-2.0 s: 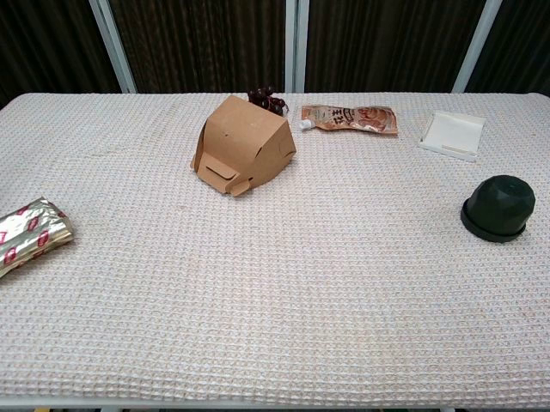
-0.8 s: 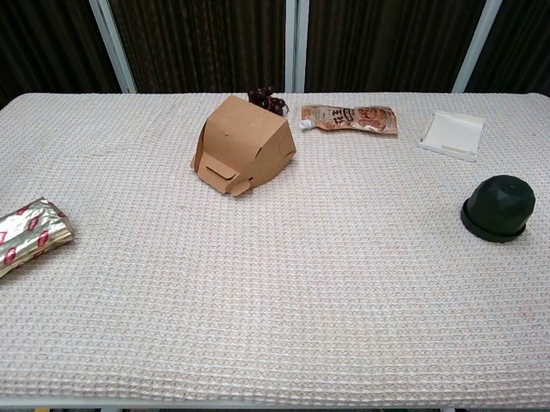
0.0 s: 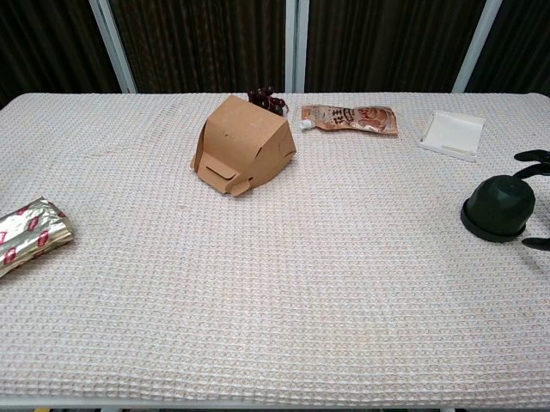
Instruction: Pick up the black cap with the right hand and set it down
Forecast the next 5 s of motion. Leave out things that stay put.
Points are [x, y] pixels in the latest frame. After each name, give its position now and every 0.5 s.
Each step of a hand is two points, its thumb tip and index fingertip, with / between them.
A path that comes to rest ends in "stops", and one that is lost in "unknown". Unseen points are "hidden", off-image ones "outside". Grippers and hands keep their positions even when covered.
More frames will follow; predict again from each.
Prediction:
black dome cap: [500, 204] [500, 204] [500, 204] [500, 204] [498, 203] [509, 174] [541, 79] [535, 149] hidden [520, 98] [539, 33]
black round base tray: [493, 219] [493, 219] [493, 219] [493, 219] [492, 219] [499, 191] [535, 92] [526, 166] hidden [512, 115] [533, 49]
right hand: [522, 241]/[515, 157] [502, 240]/[496, 159] [491, 244]/[482, 164] [493, 242]/[486, 162] [491, 239]/[485, 162] [499, 212]/[494, 133] [537, 118]/[540, 34] [527, 186]/[540, 99] outside [510, 161]/[518, 80] outside

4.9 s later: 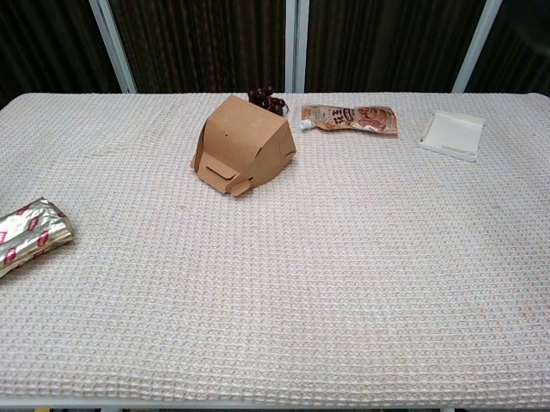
black dome cap: [545, 13] [516, 115] [418, 130] [535, 108] [473, 126] [441, 166] [487, 188] [483, 200] [484, 207] [483, 208] [490, 189]
black round base tray: [540, 28] [506, 131] [408, 151] [526, 125] [464, 145] [433, 182] [480, 204] [477, 215] [476, 221] stops
right hand: outside [512, 155]/[521, 76] [414, 175]/[411, 91] [530, 148]/[537, 72] [469, 169]/[464, 88] [438, 206]/[426, 135] [484, 224]/[472, 160] [481, 235]/[465, 174] [489, 234]/[467, 167] [490, 227]/[468, 161] [497, 207]/[480, 143]

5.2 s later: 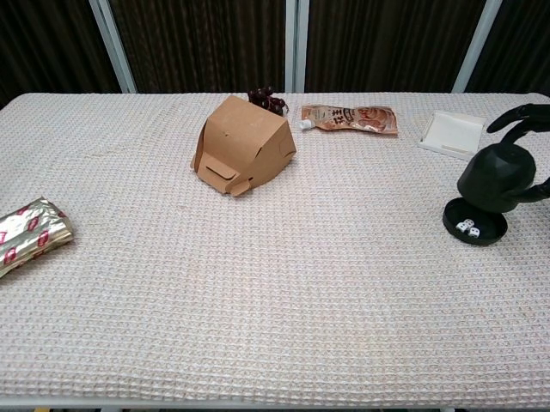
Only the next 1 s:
black dome cap: [496, 178] [548, 198] [548, 215]
robot's right hand: [502, 196] outside outside

